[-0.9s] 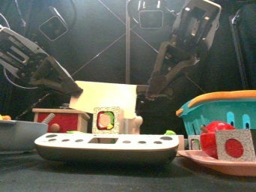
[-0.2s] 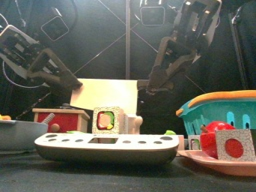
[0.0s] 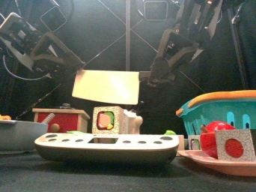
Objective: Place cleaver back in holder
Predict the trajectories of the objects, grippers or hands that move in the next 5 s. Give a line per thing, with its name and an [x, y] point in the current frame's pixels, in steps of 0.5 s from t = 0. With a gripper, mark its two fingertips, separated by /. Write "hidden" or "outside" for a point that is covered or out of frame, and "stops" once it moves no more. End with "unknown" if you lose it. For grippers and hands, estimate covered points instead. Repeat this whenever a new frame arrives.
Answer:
toy cleaver with black handle: [118, 86] [122, 74] [125, 68] [129, 69] [137, 73] [139, 83] [138, 93] [136, 98] [137, 97] [135, 84] [136, 87]
left gripper: [85, 65]/[73, 77] [95, 58]/[86, 70] [101, 59]/[96, 71] [112, 77]/[107, 86] [120, 96]/[113, 103] [121, 107]/[113, 113] [122, 112]/[114, 117] [122, 114]/[114, 119] stops
right gripper: [150, 83]/[154, 85] [155, 69]/[159, 72] [156, 62]/[159, 64] [151, 61]/[154, 63] [150, 65]/[153, 66] [149, 75]/[152, 76] [146, 85]/[149, 86] [144, 91]/[148, 91] [145, 89]/[148, 90] [143, 72]/[147, 73] [143, 75]/[146, 75]

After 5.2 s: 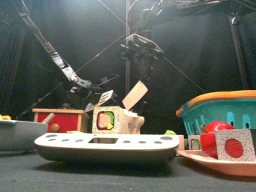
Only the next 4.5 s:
toy cleaver with black handle: [137, 92] [137, 98] [136, 100] [133, 102] [129, 106] [126, 110] stops
left gripper: [122, 115]/[115, 119] [122, 115]/[115, 119] [122, 115]/[115, 119] [122, 115]/[115, 119] [122, 115]/[114, 119] [122, 115]/[114, 119] [118, 108]/[111, 112] [114, 98]/[109, 102] [109, 83]/[105, 90] [92, 69]/[94, 79]
right gripper: [143, 80]/[147, 80] [143, 85]/[147, 86] [142, 89]/[145, 89] [138, 90]/[141, 91] [133, 96]/[138, 97] [129, 103]/[135, 103] [131, 87]/[140, 88] [135, 69]/[147, 72] [143, 69]/[152, 75] [144, 79]/[150, 86]

